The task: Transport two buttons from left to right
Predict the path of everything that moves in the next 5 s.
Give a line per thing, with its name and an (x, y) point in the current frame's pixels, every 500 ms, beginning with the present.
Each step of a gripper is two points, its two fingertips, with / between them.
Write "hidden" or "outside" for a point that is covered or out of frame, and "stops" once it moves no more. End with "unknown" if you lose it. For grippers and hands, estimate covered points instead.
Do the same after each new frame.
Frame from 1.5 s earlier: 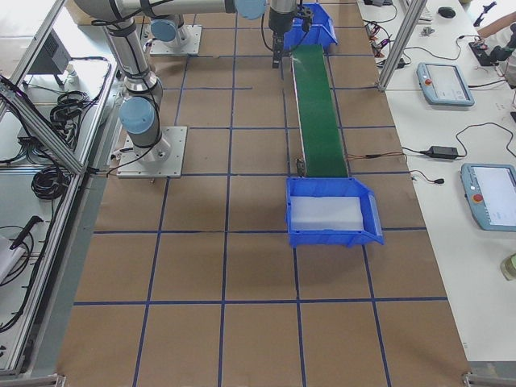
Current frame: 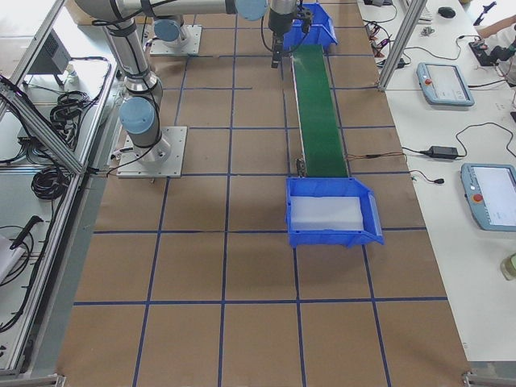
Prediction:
yellow push button: hidden hidden hidden hidden hidden hidden hidden hidden (304, 31) (305, 40) (306, 53)
right gripper: (274, 68)/(275, 63) (276, 68)/(277, 63) (278, 69)/(279, 64) (280, 69)/(281, 65) (285, 63)/(286, 58) (290, 57)/(291, 53) (290, 60)/(291, 56) (290, 63)/(291, 59) (290, 60)/(290, 55) stops
left gripper: outside outside outside outside outside outside outside outside (304, 34)/(304, 30) (305, 44)/(305, 40) (305, 57)/(306, 52)

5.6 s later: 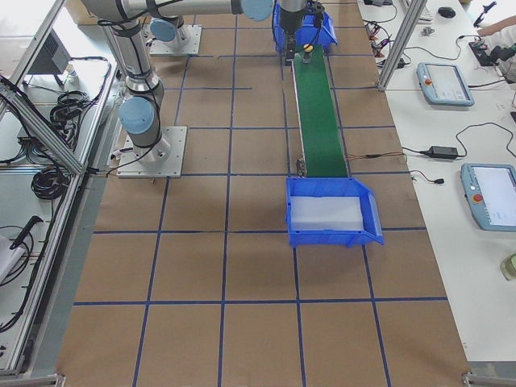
yellow push button: (307, 53) (307, 55) (308, 57) (308, 59) (309, 61) (310, 63) (310, 64) (311, 66) (311, 68) (311, 71) (311, 73)
right gripper: (289, 65)/(289, 60) (292, 69)/(292, 64) (295, 74)/(295, 68) (297, 77)/(298, 71) (299, 77)/(300, 71) (301, 78)/(302, 72) (302, 79)/(303, 73) (303, 80)/(304, 74) (304, 81)/(305, 75) stops

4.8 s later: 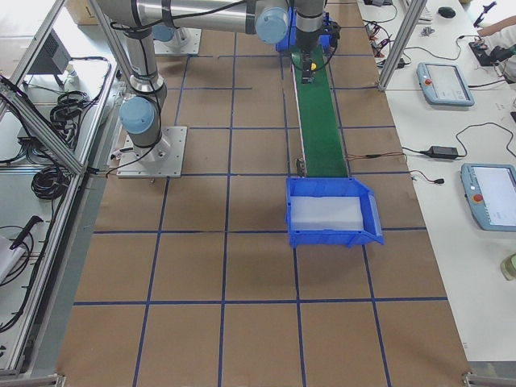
yellow push button: (311, 72) (312, 74) (312, 76) (312, 78) (312, 80) (312, 81) hidden hidden hidden (312, 91) (313, 93)
right gripper: (305, 83)/(306, 77) (306, 85)/(306, 79) (306, 86)/(307, 81) (306, 87)/(307, 81) (306, 88)/(307, 82) (306, 90)/(307, 85) (309, 97)/(310, 91) (312, 102)/(312, 97) (315, 106)/(315, 100) (318, 110)/(318, 105) (319, 116)/(319, 110)

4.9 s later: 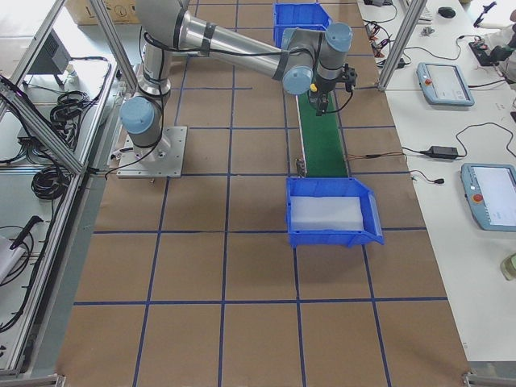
yellow push button: (313, 93) (313, 95) (313, 97) (314, 99) (314, 101) (314, 103) (315, 105) (315, 107) (315, 110) (316, 112) (316, 114)

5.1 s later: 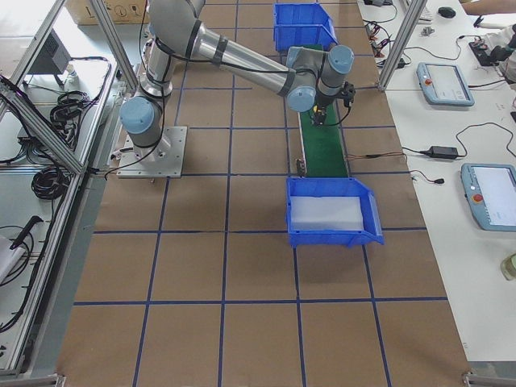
yellow push button: (316, 114) (318, 117) (319, 117) (320, 116) (327, 145) (335, 173) (338, 199) (330, 215) (328, 220) stops
right gripper: (317, 125)/(318, 119) (318, 126)/(318, 122) (319, 125)/(320, 121) (320, 124)/(321, 119) (327, 152)/(327, 147) (334, 180)/(334, 175) (336, 206)/(337, 201) (330, 222)/(331, 216) (336, 224)/(336, 215) (340, 192)/(339, 183) (344, 159)/(343, 152)

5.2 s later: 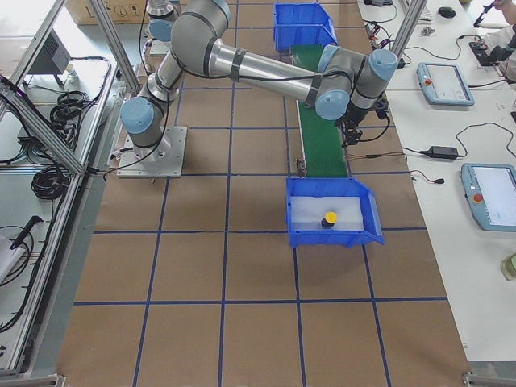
right gripper: (345, 147)/(344, 140) (337, 144)/(336, 137) (329, 141)/(328, 134) (329, 142)/(329, 135) (330, 143)/(329, 136) (329, 143)/(328, 136) (329, 143)/(328, 136) (329, 143)/(328, 135) (329, 142)/(328, 134) (327, 140)/(327, 132) (326, 137)/(325, 130)

